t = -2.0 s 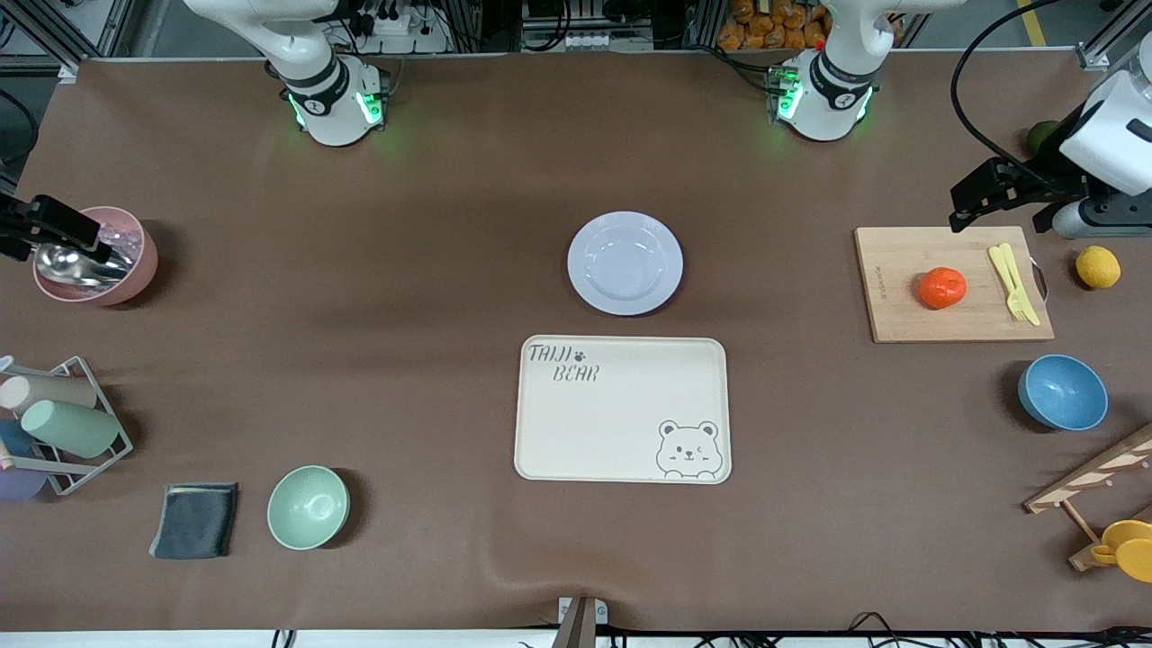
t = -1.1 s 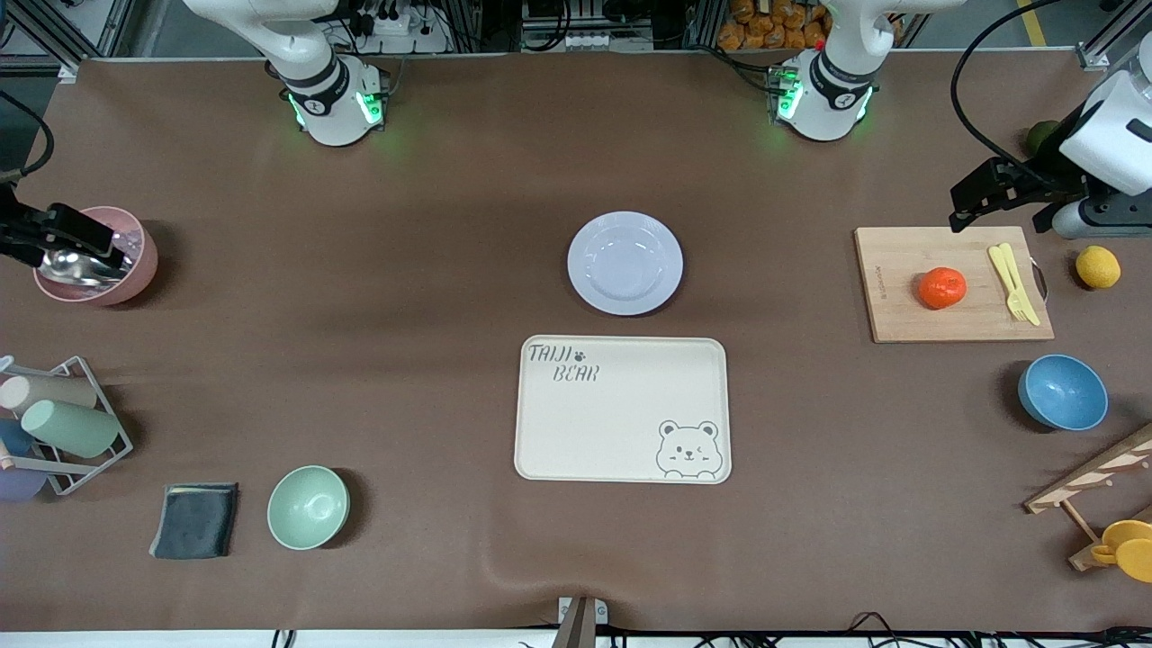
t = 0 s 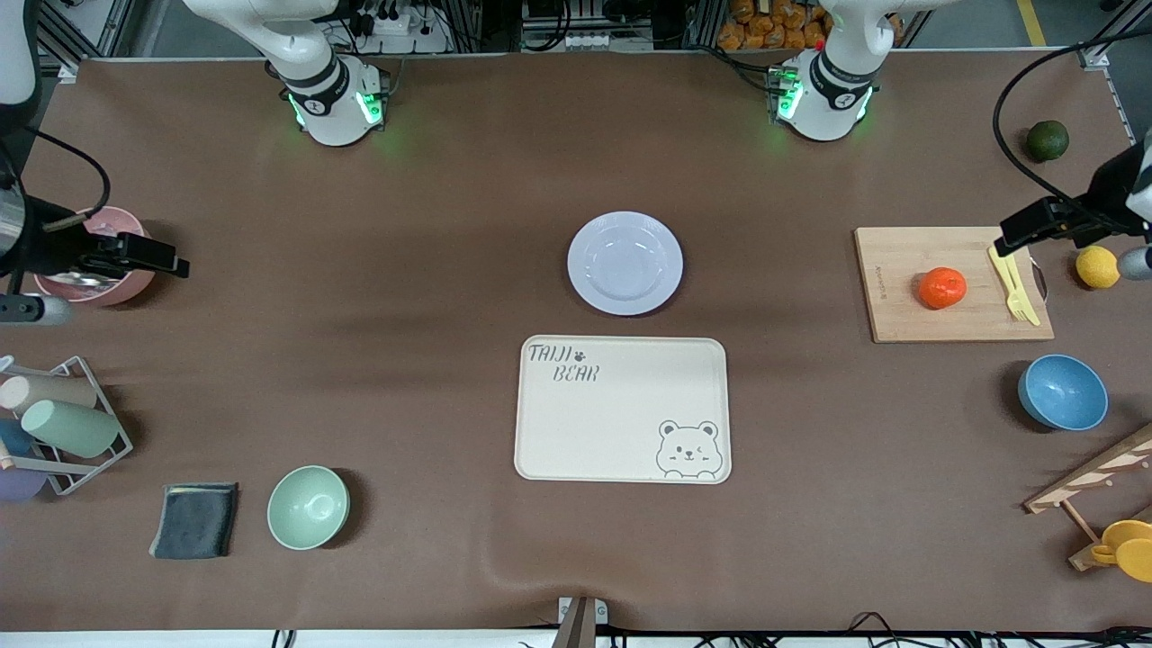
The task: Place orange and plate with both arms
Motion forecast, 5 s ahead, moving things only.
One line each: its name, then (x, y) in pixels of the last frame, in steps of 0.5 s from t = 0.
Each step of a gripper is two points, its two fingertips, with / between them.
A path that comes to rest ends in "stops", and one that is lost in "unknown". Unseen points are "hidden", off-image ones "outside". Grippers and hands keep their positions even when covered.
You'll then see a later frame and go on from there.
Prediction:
robot's left gripper: (1001, 250)/(1072, 241) (984, 254)/(1047, 240) (952, 271)/(1011, 257) (930, 287)/(983, 274) (930, 291)/(979, 280) (926, 285)/(972, 274) (921, 289)/(967, 279) (918, 291)/(964, 283) (923, 294)/(959, 289) (911, 306)/(951, 301) (810, 299)/(850, 290)
robot's right gripper: (126, 272)/(185, 270) (167, 272)/(218, 271) (176, 271)/(225, 270) (196, 269)/(241, 269) (235, 273)/(269, 275) (258, 279)/(288, 283) (280, 286)/(306, 287) (306, 287)/(326, 286) (308, 290)/(328, 286) (331, 291)/(350, 283) (353, 295)/(372, 286)

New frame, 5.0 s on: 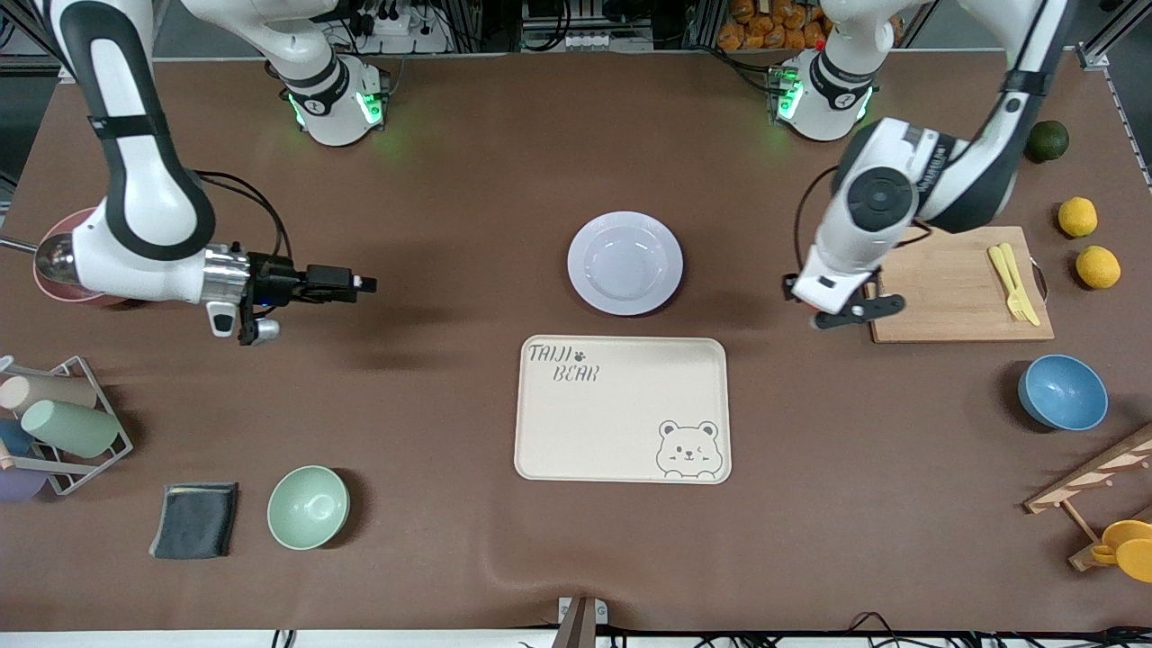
robot's left gripper: (799, 297)/(839, 287) (672, 280)/(710, 268) (603, 260)/(637, 249) (599, 258)/(632, 246) (600, 262)/(632, 249) (594, 269)/(635, 253) (619, 296)/(667, 277) (708, 326)/(761, 308) (803, 340)/(861, 326) (854, 347)/(914, 336) (899, 334)/(962, 330)
robot's right gripper: (358, 295)/(377, 286) (390, 291)/(409, 282) (407, 284)/(428, 275) (420, 277)/(439, 268) (455, 279)/(477, 269) (466, 281)/(487, 271) (494, 274)/(514, 266) (520, 279)/(539, 271) (544, 277)/(562, 272) (554, 277)/(570, 272) (559, 283)/(573, 278)

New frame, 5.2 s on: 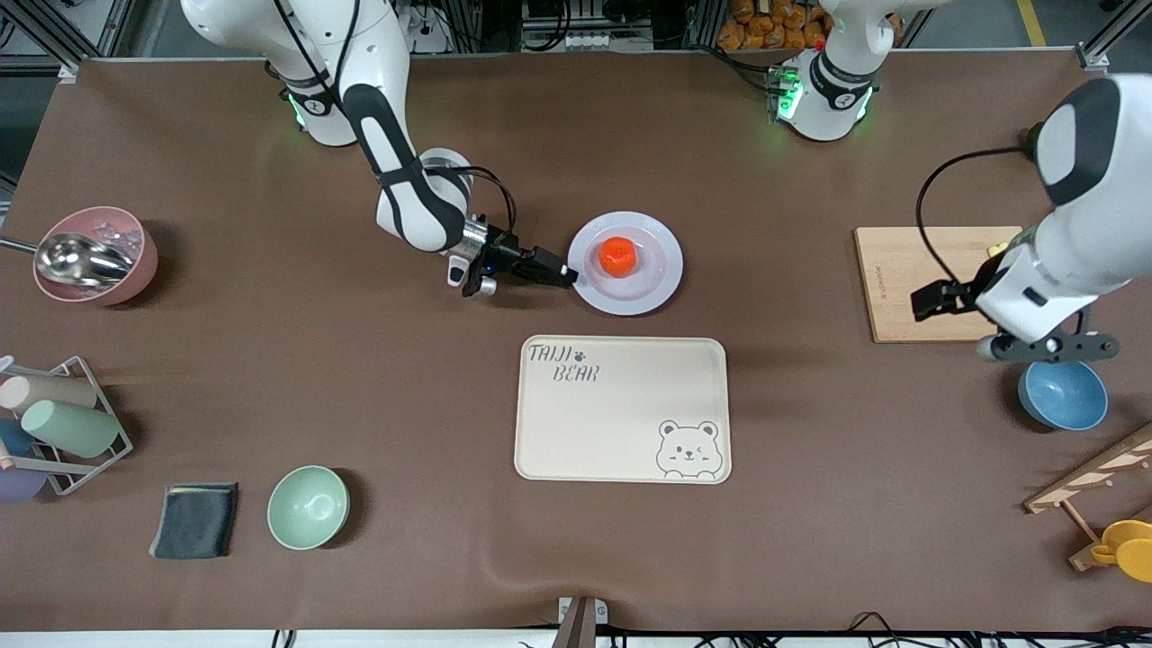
orange fruit: (617, 256) (617, 256) (620, 256) (628, 258) (652, 277) (660, 280) (662, 299) (648, 355) (637, 404) stops
pale lavender plate: (625, 263) (625, 263) (627, 263) (631, 265) (636, 266) (648, 264) (651, 284) (640, 338) (630, 386) (627, 398) (628, 398)
robot's left gripper: (920, 315)/(986, 314) (924, 235)/(999, 240) (927, 223)/(1003, 234) (942, 212)/(1020, 219) (933, 216)/(1010, 215) (925, 212)/(1002, 209) (919, 210)/(997, 207) (920, 209)/(997, 207) (922, 210)/(1000, 207) (924, 210)/(1001, 207) (936, 212)/(1013, 207)
robot's right gripper: (565, 281)/(577, 277) (571, 279)/(583, 274) (575, 278)/(583, 274) (580, 277)/(582, 276) (588, 276)/(589, 276) (598, 274)/(599, 273) (601, 281)/(602, 281) (582, 336)/(583, 336) (571, 388)/(572, 388) stops

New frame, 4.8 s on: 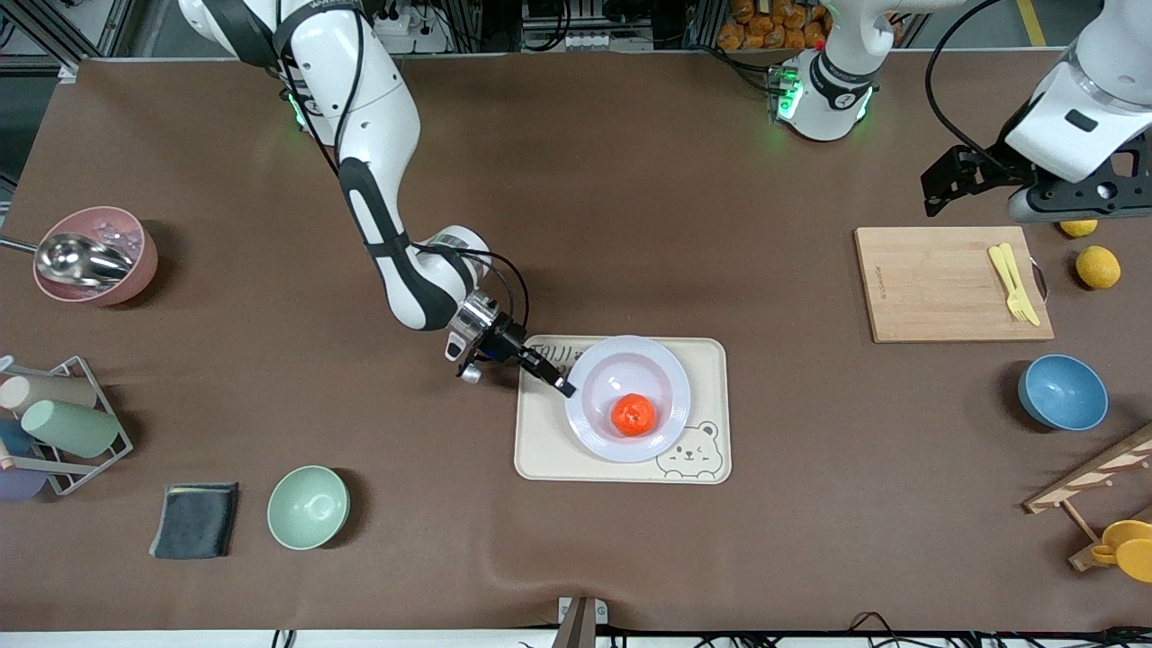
robot's left gripper: (931, 211)/(1008, 207) (935, 212)/(1011, 207) (910, 204)/(983, 196) (918, 207)/(992, 201) (920, 213)/(993, 209) (932, 221)/(1005, 216) (936, 224)/(1010, 220) (945, 228)/(1023, 224) stops
robot's right gripper: (573, 393)/(574, 393) (566, 394)/(571, 396) (553, 400)/(560, 403) (547, 407)/(555, 414) (510, 431)/(518, 438) (449, 435)/(460, 445) (323, 413)/(350, 425) (218, 399)/(258, 399) (146, 338)/(197, 338) (85, 285)/(149, 288) (89, 254)/(153, 259)

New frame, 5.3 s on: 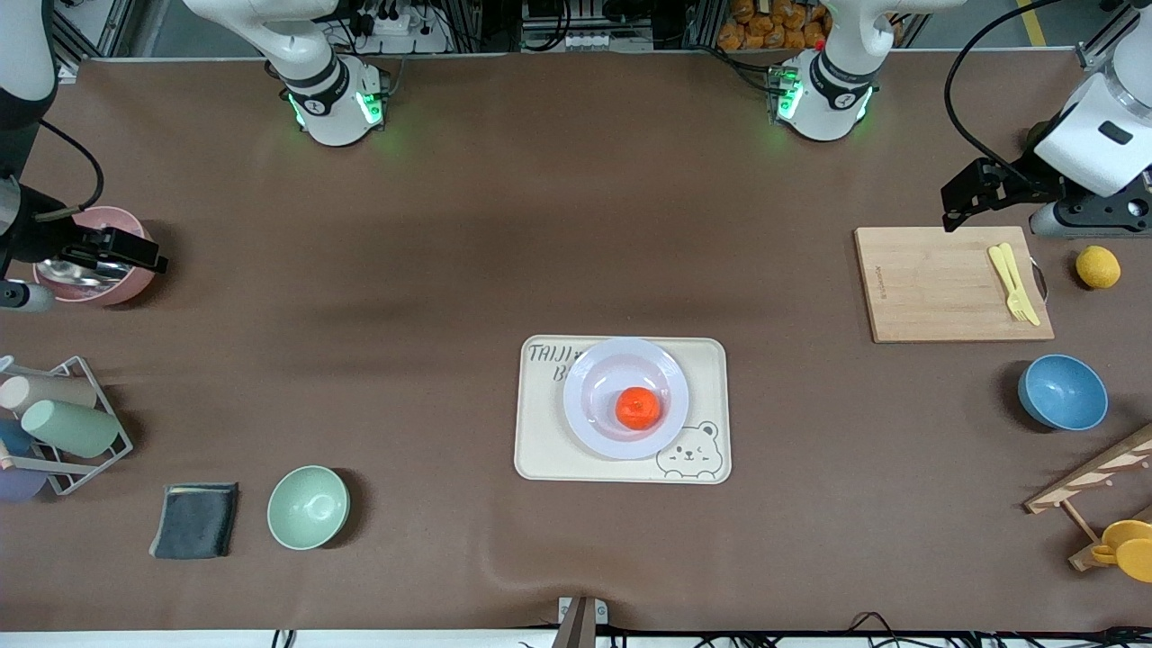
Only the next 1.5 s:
robot's right gripper: (98, 262)/(162, 267) (74, 268)/(141, 273) (62, 266)/(130, 271) unknown

